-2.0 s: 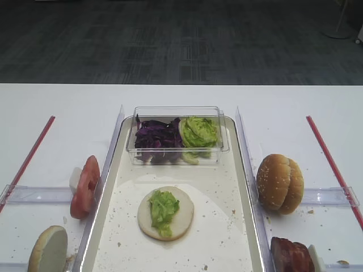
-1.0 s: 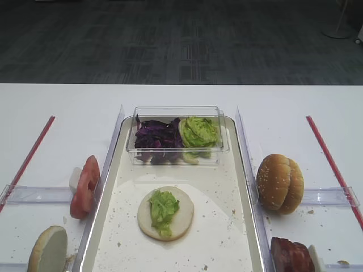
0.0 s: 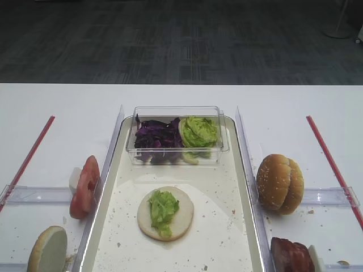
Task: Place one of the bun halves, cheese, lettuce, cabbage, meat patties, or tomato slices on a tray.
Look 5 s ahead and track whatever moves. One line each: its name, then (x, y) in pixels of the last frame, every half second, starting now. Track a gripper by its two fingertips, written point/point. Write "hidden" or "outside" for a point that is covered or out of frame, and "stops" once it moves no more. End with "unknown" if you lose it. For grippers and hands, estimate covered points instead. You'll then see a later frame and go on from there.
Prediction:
robot's left gripper: outside outside/(11, 122) (9, 154)/(35, 153) (15, 161)/(40, 159) (14, 163)/(40, 162) (49, 158)/(77, 158) (79, 164)/(107, 165) (78, 178)/(105, 181) (85, 182)/(110, 184) (87, 181)/(111, 183) (92, 181)/(107, 182)

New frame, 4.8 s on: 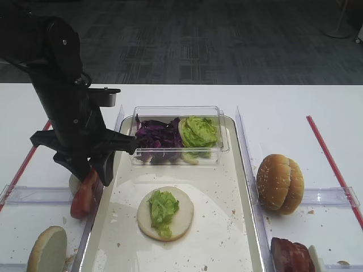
red tomato slice: (90, 185) (90, 185) (90, 181) (90, 177) (93, 165) (101, 149) (116, 142) (137, 138) (154, 133) (161, 174) (167, 189)
robot's left gripper: (91, 181)/(108, 182) (93, 181)/(104, 181) (92, 186)/(96, 187) (93, 184)/(96, 185) (94, 172)/(96, 172) (102, 149)/(104, 149) (114, 144)/(116, 145) (137, 142)/(139, 142) (157, 136)/(159, 136) (163, 178)/(165, 177) (174, 189)/(176, 189)

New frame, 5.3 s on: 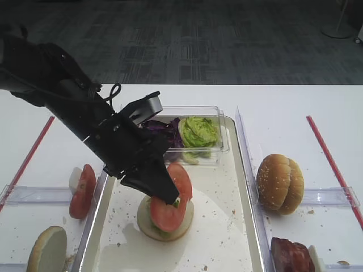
red tomato slice: (171, 197) (166, 192) (168, 192) (168, 201) (167, 203) (165, 203) (163, 205) stops
robot's left gripper: (174, 201)/(176, 200) (168, 195)/(170, 194) (170, 194)/(172, 193) (172, 204)/(173, 203) (171, 207)/(173, 206) (168, 210)/(171, 208) (163, 212)/(176, 206) (159, 214)/(180, 205) (153, 202)/(175, 194) (142, 187)/(166, 182) (118, 156)/(145, 158)

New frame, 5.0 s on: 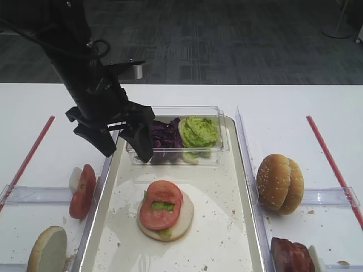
robot's left gripper: (118, 156)/(145, 158) (106, 141)/(134, 151) (72, 124)/(99, 138) (16, 118)/(48, 125) (2, 120)/(34, 122) (1, 127)/(34, 129) outside/(14, 134) outside outside outside outside

